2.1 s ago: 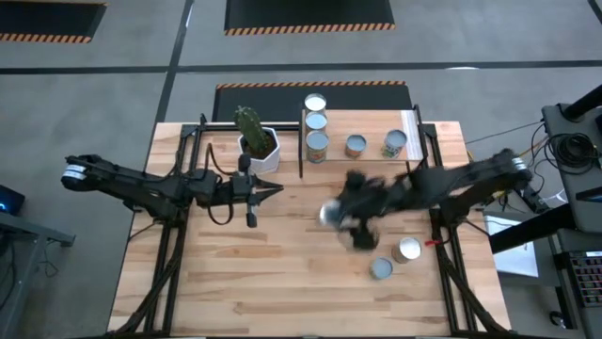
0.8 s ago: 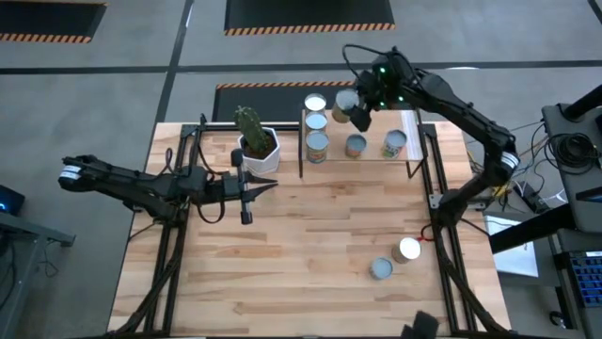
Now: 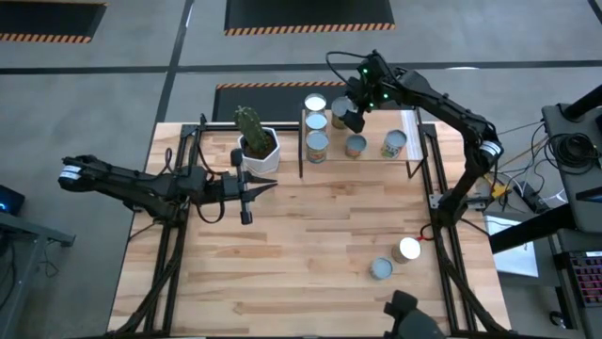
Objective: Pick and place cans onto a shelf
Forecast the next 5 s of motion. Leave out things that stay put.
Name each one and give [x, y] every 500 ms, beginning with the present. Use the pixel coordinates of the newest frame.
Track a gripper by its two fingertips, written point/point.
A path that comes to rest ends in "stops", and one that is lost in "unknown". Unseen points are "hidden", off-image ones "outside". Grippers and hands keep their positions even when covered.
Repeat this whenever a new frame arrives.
robot's right gripper: [340, 116]/[345, 100] [345, 111]/[352, 94] [353, 132]/[356, 123] [355, 138]/[355, 138] [357, 143]/[357, 142] [364, 140]/[364, 140] [348, 115]/[348, 115] [338, 106]/[338, 106] [345, 105]/[345, 104] [353, 119]/[353, 119] [360, 112]/[360, 111]

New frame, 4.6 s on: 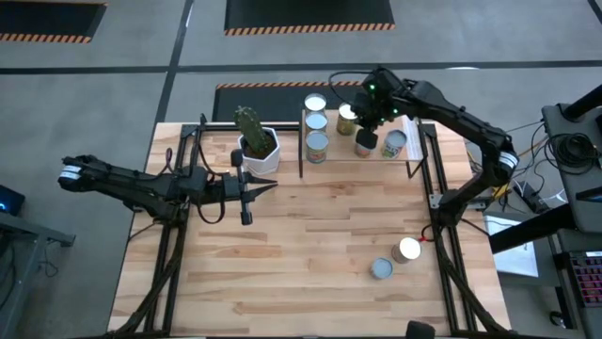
robot's right gripper: [353, 121]/[354, 120] [362, 110]/[362, 109] [355, 103]/[356, 103] [346, 96]/[346, 96] [338, 106]/[338, 105] [345, 104]/[345, 104] [356, 121]/[356, 121] [356, 102]/[356, 102] [353, 97]/[353, 97] [345, 96]/[345, 96] [336, 99]/[336, 99]

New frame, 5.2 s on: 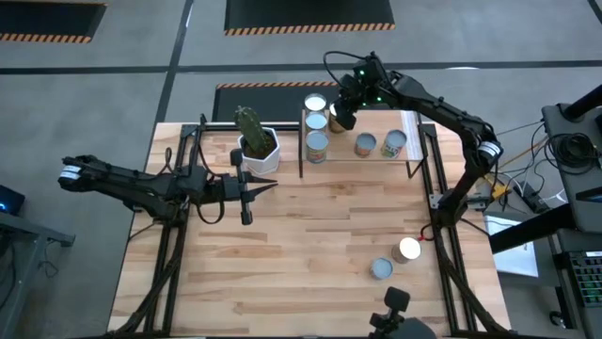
robot's right gripper: [335, 100]/[335, 100] [340, 102]/[340, 102] [339, 105]/[339, 105] [338, 113]/[338, 113] [338, 117]/[338, 117] [340, 113]/[340, 113] [339, 143]/[339, 143] [361, 219]/[361, 219] [401, 241]/[401, 241] [401, 249]/[411, 244] [400, 254]/[420, 244]

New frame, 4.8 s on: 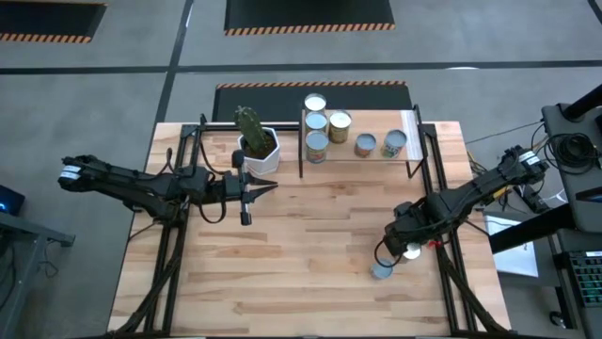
tall can with pale label: [406, 250] [406, 250] [407, 250] [404, 240] [384, 210] [354, 178] [341, 158] [340, 152] [339, 148] stops
robot's right gripper: [399, 252]/[418, 243] [401, 257]/[421, 247] [398, 258]/[414, 251] [403, 249]/[421, 239] [375, 214]/[388, 202] [351, 184]/[356, 165] [341, 164]/[344, 145] [342, 157]/[346, 139] [339, 155]/[342, 136] [338, 153]/[341, 135] [339, 150]/[343, 130]

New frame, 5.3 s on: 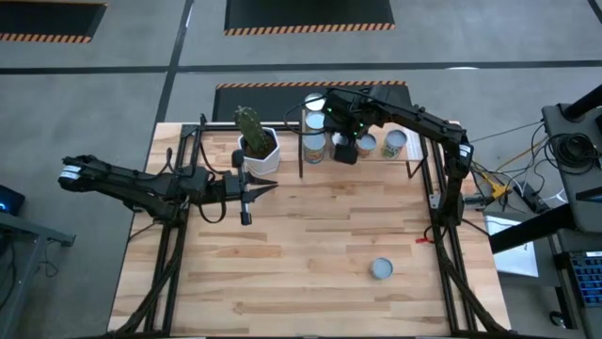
robot's left gripper: [278, 183]/[278, 184] [278, 183]/[278, 184] [278, 183]/[278, 184] [285, 180]/[285, 180] [300, 162]/[300, 162] [303, 155]/[303, 155] [303, 152]/[303, 152] stops
robot's right gripper: [339, 150]/[343, 129] [339, 144]/[343, 122] [352, 136]/[355, 126] [351, 111]/[351, 111] [356, 89]/[356, 89] [349, 92]/[349, 92] [346, 97]/[346, 97] [345, 101]/[345, 101] [345, 104]/[345, 104] [346, 104]/[346, 104] [350, 100]/[350, 100]

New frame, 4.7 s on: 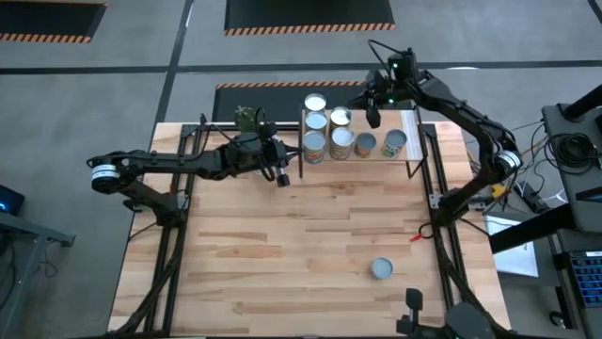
robot's left gripper: [303, 150]/[303, 150] [306, 150]/[306, 150] [306, 148]/[306, 148] [307, 146]/[307, 146] [299, 159]/[299, 159] [289, 186]/[289, 186] [291, 192]/[291, 192] stops
robot's right gripper: [348, 101]/[348, 101] [350, 101]/[350, 101] [349, 102]/[349, 102] [349, 102]/[349, 102] [349, 124]/[349, 124] [351, 194]/[351, 194] [384, 262]/[384, 262] [379, 277]/[380, 275] [376, 280]/[390, 267] stops

